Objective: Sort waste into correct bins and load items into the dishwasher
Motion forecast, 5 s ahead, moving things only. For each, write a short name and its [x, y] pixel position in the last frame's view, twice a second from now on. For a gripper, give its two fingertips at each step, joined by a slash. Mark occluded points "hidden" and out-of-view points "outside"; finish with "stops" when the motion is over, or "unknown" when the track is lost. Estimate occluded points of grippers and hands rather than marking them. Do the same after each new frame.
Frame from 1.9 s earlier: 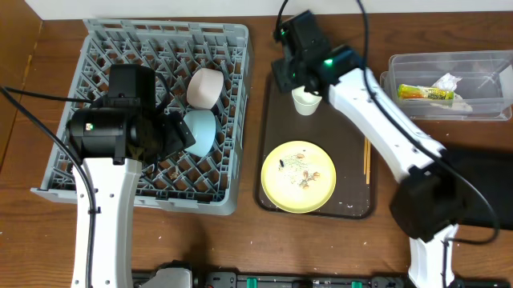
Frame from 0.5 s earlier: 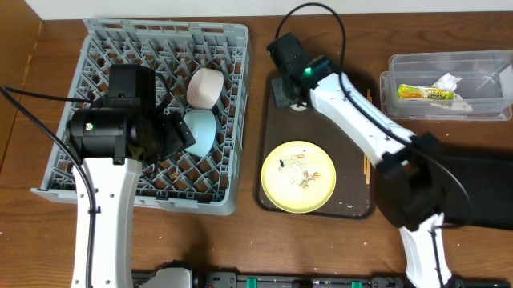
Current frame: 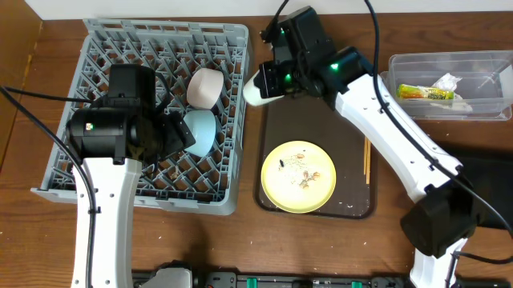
white cup: [263, 88] [250, 99] [194, 128] [154, 150] [145, 166] [145, 169] [152, 176] [154, 179] [161, 178] [174, 184] [185, 186]
left gripper: [186, 122]/[191, 142] [181, 114]/[189, 136] [115, 147]/[116, 167] [83, 175]/[78, 198] [76, 182]/[71, 205] [72, 186]/[67, 208] stops
right gripper: [260, 86]/[265, 93] [245, 91]/[253, 99] [191, 120]/[199, 129] [152, 142]/[161, 151] [143, 154]/[153, 162] [145, 156]/[155, 165] [153, 162]/[162, 170] [156, 164]/[165, 173] [168, 158]/[179, 168] [182, 145]/[197, 159] [188, 131]/[201, 149]

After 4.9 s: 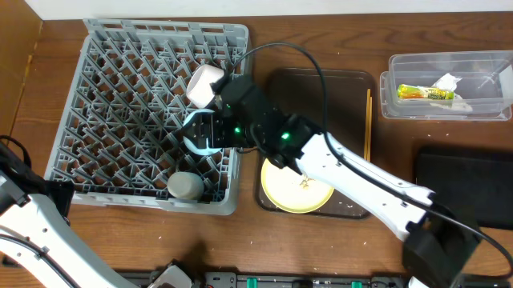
left gripper: [72, 186]/[67, 208] [85, 173]/[75, 219] [117, 155]/[96, 219] [127, 150]/[115, 205] [147, 109]/[165, 139] [143, 79]/[149, 104] [167, 74]/[172, 96] [191, 68]/[194, 88] [184, 63]/[190, 84] [194, 64]/[198, 84] [202, 67]/[206, 86]
right gripper: [184, 128]/[197, 146] [204, 141]/[215, 163] [244, 59]/[248, 88] [215, 66]/[227, 92] [235, 70]/[244, 92] [324, 59]/[326, 73] [341, 65]/[345, 80] [359, 71]/[363, 87] [363, 72]/[368, 88] stops

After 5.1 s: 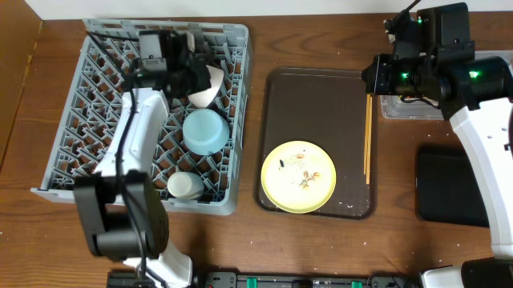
wooden chopstick: [366, 132] [366, 132] [366, 132] [366, 132] [366, 132] [366, 132] [366, 132] [364, 132] [347, 117] [288, 66] [238, 74]
left gripper: [204, 67]/[207, 86] [197, 67]/[202, 88] [204, 74]/[208, 96] [208, 93]/[213, 118] [238, 114]/[242, 141] [245, 115]/[249, 145] stops
right gripper: [363, 74]/[368, 90] [363, 74]/[368, 90] [361, 74]/[366, 90] [352, 77]/[361, 94] [364, 83]/[368, 101] [367, 104]/[376, 114] [360, 122]/[376, 126] [354, 128]/[371, 131] [343, 115]/[351, 118] [287, 66]/[290, 74] [236, 80]/[239, 88]

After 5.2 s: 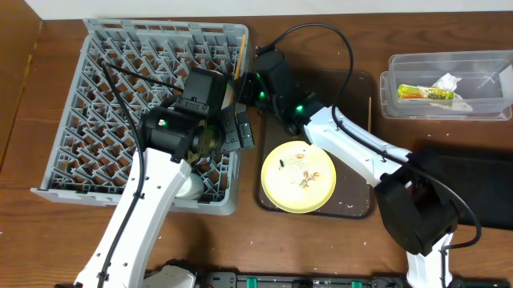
wooden chopstick: [369, 141] [369, 141] [369, 141] [369, 141] [369, 141] [369, 141] [369, 141] [347, 123] [312, 94] [276, 65] [242, 74]
right gripper: [235, 85]/[237, 93] [231, 82]/[237, 102] [268, 89]/[279, 104] [305, 95]/[321, 106] [341, 102]/[362, 107] [349, 121]/[370, 126] [354, 136]/[374, 141] [336, 122]/[351, 128] [305, 94]/[315, 100] [274, 66]/[278, 73] [242, 69]/[244, 77]

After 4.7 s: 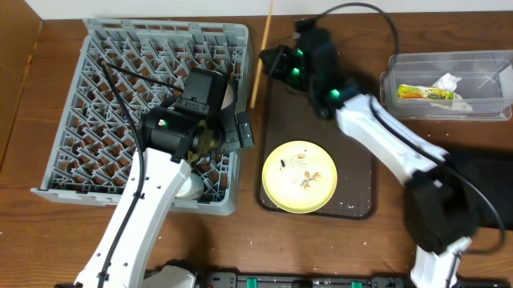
wooden chopstick: [262, 53] [229, 87] hidden hidden hidden hidden hidden [231, 104] stops
yellow plate with food scraps: [300, 177] [300, 177] [300, 177] [300, 177] [300, 177] [300, 177] [300, 177] [300, 177] [303, 176] [311, 175] [316, 174]
right gripper: [261, 54]/[263, 62] [229, 78]/[232, 86] [228, 80]/[233, 93] [222, 71]/[230, 88] [220, 80]/[227, 94] [217, 80]/[225, 95] [232, 70]/[246, 87] [328, 112]/[349, 113] [330, 152]/[344, 152] [340, 159]/[351, 160] [329, 148]/[341, 150]

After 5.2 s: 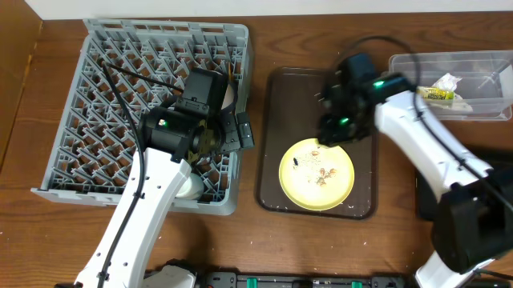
yellow plate with food scraps: [317, 174] [317, 174] [317, 174] [317, 174] [317, 174] [315, 176] [321, 176] [334, 167] [340, 156] [364, 148] [395, 145]
left gripper: [245, 114]/[250, 146] [244, 113]/[249, 144] [242, 112]/[247, 142] [157, 125]/[167, 146] [147, 126]/[159, 146] stops
right gripper: [321, 139]/[333, 142] [289, 172]/[302, 171] [277, 192]/[292, 187] [271, 206]/[287, 197] [276, 208]/[289, 195] [277, 210]/[289, 194] [281, 206]/[291, 191] [296, 187]/[304, 178] [300, 172]/[307, 164] [323, 156]/[330, 150] [354, 146]/[361, 141]

